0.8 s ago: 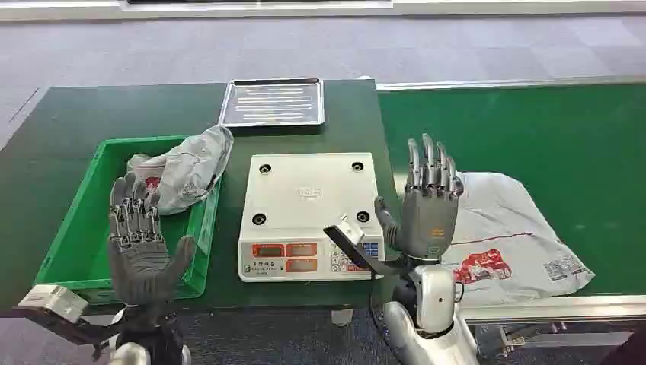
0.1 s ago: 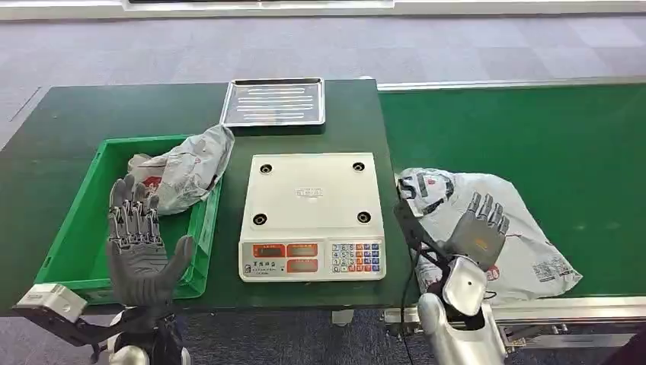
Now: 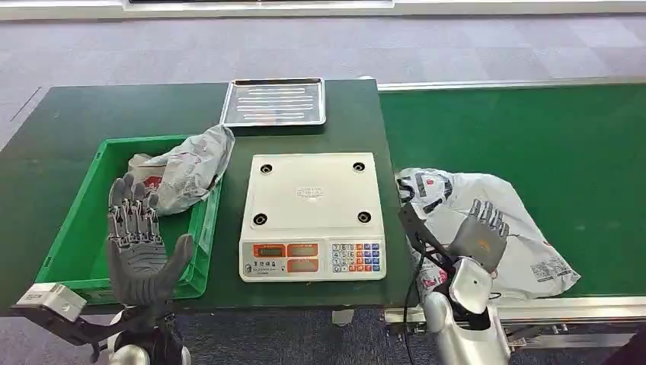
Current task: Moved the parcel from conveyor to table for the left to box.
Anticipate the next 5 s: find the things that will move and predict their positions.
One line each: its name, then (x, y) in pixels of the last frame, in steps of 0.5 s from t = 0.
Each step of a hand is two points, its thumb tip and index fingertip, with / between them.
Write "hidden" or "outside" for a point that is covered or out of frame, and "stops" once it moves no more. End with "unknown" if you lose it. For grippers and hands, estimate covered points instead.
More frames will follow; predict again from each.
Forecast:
large grey plastic parcel with red print: (480, 237) (477, 238) (474, 238) (472, 239) (469, 240) (466, 239) (460, 237) (460, 200) (419, 166) (358, 159) (340, 180)
left robot hand: (187, 237)/(153, 196) (178, 234)/(144, 192) (172, 230)/(138, 188) (179, 224)/(146, 181) (187, 218)/(155, 174) (189, 213)/(158, 168) (183, 208)/(151, 164) (163, 215)/(127, 172) (159, 218)/(122, 175) (170, 214)/(134, 171) (182, 213)/(127, 176)
right robot hand: (436, 245)/(476, 201) (438, 250)/(473, 209) (441, 253)/(470, 215) (447, 247)/(466, 213) (453, 241)/(463, 210) (444, 248)/(444, 216) (429, 247)/(422, 220) (416, 206)/(417, 177) (373, 175)/(376, 142) (316, 173)/(315, 138) (312, 167)/(338, 105)

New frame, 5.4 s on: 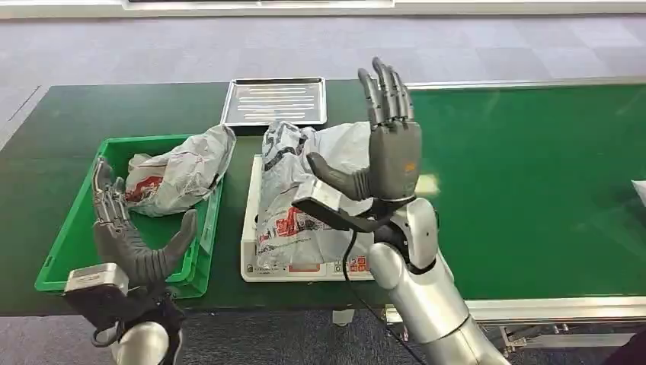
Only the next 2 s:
large grey plastic parcel with red print: (326, 195) (321, 194) (320, 194) (314, 171) (141, 67)
white plastic parcel: (641, 192) (637, 196) (634, 201) (631, 204) (627, 205)
left robot hand: (192, 213)/(120, 180) (292, 199)/(302, 145) (314, 226)/(335, 202) (299, 179)/(310, 155) (116, 55)/(107, 27)
right robot hand: (312, 157)/(362, 72) (363, 164)/(427, 64) (365, 161)/(431, 65) (383, 169)/(453, 80) (390, 172)/(462, 90)

